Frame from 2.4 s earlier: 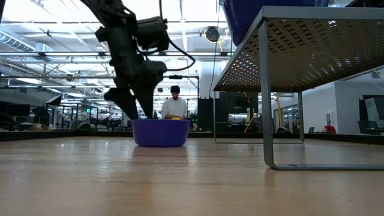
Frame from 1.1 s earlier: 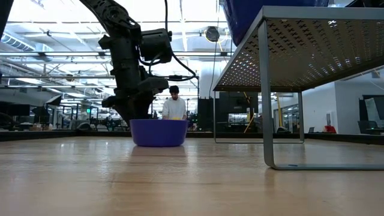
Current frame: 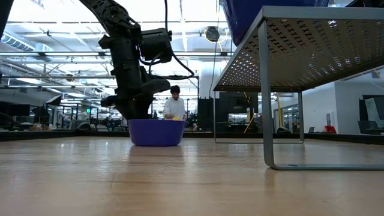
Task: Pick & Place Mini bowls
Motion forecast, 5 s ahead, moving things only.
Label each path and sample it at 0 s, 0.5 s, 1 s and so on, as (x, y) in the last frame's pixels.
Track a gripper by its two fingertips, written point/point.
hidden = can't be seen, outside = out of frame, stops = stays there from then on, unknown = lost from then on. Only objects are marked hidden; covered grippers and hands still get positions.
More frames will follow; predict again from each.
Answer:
robot's left gripper: (141, 132)/(145, 132) (161, 101)/(161, 101) (193, 6)/(193, 6) outside (242, 18)/(242, 18) (240, 20)/(245, 7) outside outside outside outside (82, 6)/outside

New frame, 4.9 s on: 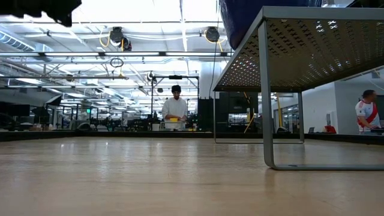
robot's left gripper: (83, 0)/outside (94, 40)/(82, 32) (102, 65)/(94, 61) stops

